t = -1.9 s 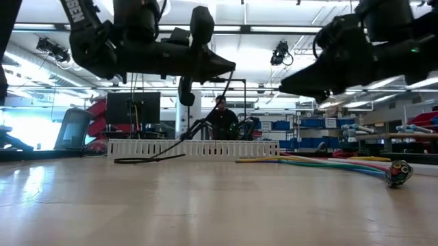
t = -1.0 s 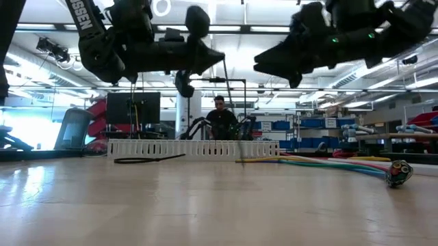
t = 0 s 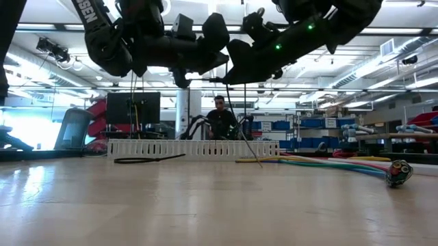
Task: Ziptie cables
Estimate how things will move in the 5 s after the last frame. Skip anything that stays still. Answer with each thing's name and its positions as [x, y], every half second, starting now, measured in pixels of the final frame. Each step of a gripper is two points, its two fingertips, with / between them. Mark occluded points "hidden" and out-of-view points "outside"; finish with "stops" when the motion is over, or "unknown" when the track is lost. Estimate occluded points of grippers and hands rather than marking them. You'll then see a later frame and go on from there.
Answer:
black zip tie: [234, 116] [240, 118] [234, 111] [246, 107] [253, 105] [255, 106] [262, 118] [263, 122] [266, 137] [263, 138] [237, 143]
robot's left gripper: [229, 59]/[229, 59] [229, 59]/[229, 58] [231, 58]/[231, 58] [235, 63]/[241, 55] [235, 64]/[243, 56] [239, 62]/[247, 54] [240, 60]/[240, 60] [244, 63]/[244, 63] [245, 86]/[245, 86] [252, 77]/[252, 77] [233, 86]/[233, 86]
robot's right gripper: [223, 81]/[228, 81] [227, 84]/[228, 83] [230, 84]/[230, 84] [239, 80]/[239, 80] [247, 76]/[247, 76] [244, 79]/[244, 79] [243, 79]/[243, 79] [244, 82]/[244, 82] [252, 78]/[254, 76] [261, 73]/[263, 72] [253, 78]/[253, 78]

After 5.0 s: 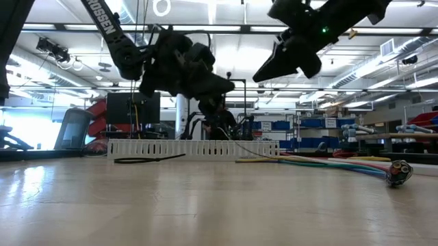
black zip tie: [237, 143] [181, 148] [155, 148] [151, 144] [153, 143] [162, 139] [189, 119] [214, 109] [225, 106] [219, 100] [202, 92]
robot's left gripper: [233, 86]/[233, 86] [225, 95]/[225, 95] [220, 103]/[220, 103] [223, 97]/[223, 97] [223, 97]/[223, 96] [227, 91]/[227, 91] [236, 103]/[236, 100] [242, 113]/[243, 107] [254, 96]/[256, 94] [256, 85]/[259, 89] [253, 81]/[257, 86]
robot's right gripper: [253, 78]/[253, 78] [231, 81]/[230, 79] [226, 94]/[225, 91] [224, 88]/[222, 84] [225, 92]/[221, 85] [222, 90]/[222, 89] [226, 92]/[226, 92] [239, 94]/[239, 94] [274, 103]/[274, 103] [296, 121]/[296, 121] [298, 120]/[298, 120]

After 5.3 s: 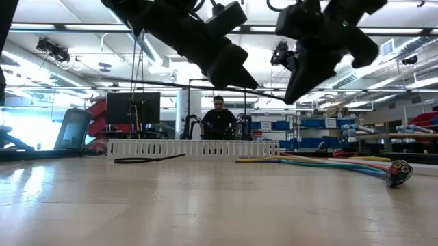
black zip tie: [192, 87] [235, 99] [243, 107] [242, 103] [240, 97] [231, 88] [203, 76] [187, 73] [188, 77] [194, 80] [204, 85]
robot's left gripper: [252, 82]/[256, 86] [267, 96]/[272, 100] [274, 98]/[279, 102] [275, 98]/[280, 101] [274, 95]/[280, 96] [254, 86]/[259, 86] [268, 84]/[274, 83] [261, 92]/[266, 93] [262, 94]/[263, 94] [264, 95]/[264, 95] [261, 101]/[262, 101]
robot's right gripper: [285, 100]/[285, 100] [283, 92]/[283, 92] [291, 103]/[291, 103] [288, 103]/[288, 103] [286, 98]/[286, 98] [287, 95]/[287, 95] [277, 88]/[277, 88] [275, 86]/[275, 86] [274, 85]/[274, 85] [279, 89]/[278, 88] [298, 96]/[292, 94]

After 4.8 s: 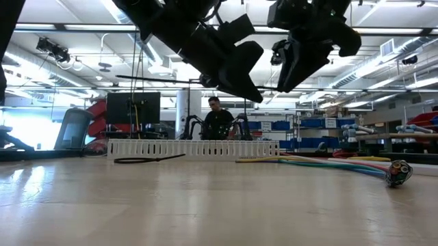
black zip tie: [198, 83] [204, 88] [178, 85] [200, 59] [203, 59] [209, 50] [215, 40] [217, 36] [217, 38] [222, 47] [237, 65]
robot's left gripper: [261, 100]/[261, 100] [265, 88]/[265, 88] [232, 43]/[232, 43] [243, 9]/[243, 9] [246, 8]/[247, 7] [244, 4]/[244, 3] outside outside outside outside [275, 7]/[275, 6]
robot's right gripper: [284, 91]/[279, 90] [314, 82]/[310, 82] [293, 69]/[291, 71] [243, 52]/[243, 56] [216, 42]/[216, 46] [223, 37]/[221, 41] [223, 48]/[221, 52] [214, 36]/[213, 39] [213, 42]/[213, 42] [215, 56]/[215, 56] [233, 74]/[233, 74]

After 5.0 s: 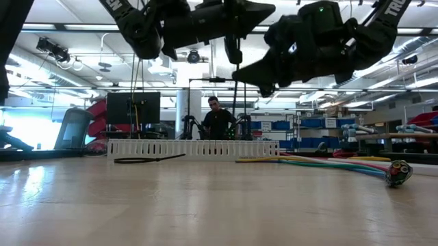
robot's left gripper: [275, 7]/[275, 6] [258, 14]/[258, 13] [258, 13]/[258, 13] [253, 10]/[253, 9] [247, 6]/[247, 6] [246, 13]/[248, 6] [246, 10]/[248, 2] [242, 7]/outside [246, 6]/outside [241, 3]/outside [249, 2]/outside

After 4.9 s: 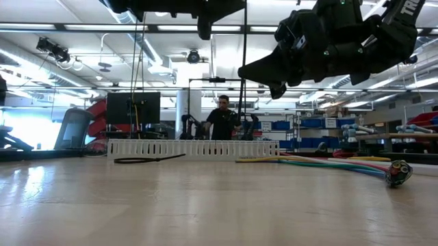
black zip tie: [244, 61] [244, 63] [244, 63] [244, 63] [247, 85] [243, 111] [282, 140] [278, 144] [281, 144] [289, 141] [294, 139]
multicoloured cable bundle: [340, 165] [340, 165] [340, 165] [340, 165] [340, 165] [340, 165] [340, 165] [333, 165] stops
robot's left gripper: [247, 3]/outside outside outside outside [248, 21]/[248, 21] [235, 52]/[235, 52] [249, 88]/[249, 88] [255, 96]/[255, 96] [254, 102]/[254, 102] [264, 93]/[264, 93] [267, 88]/[267, 88]
robot's right gripper: [239, 71]/[239, 71] [240, 75]/[240, 75] [240, 75]/[240, 75] [240, 75]/[240, 75] [250, 104]/[250, 105] [293, 133]/[291, 134] [299, 112]/[298, 111] [280, 138]/[275, 132] [285, 136]/[278, 127] [302, 148]/[294, 138] [313, 157]/[304, 147]

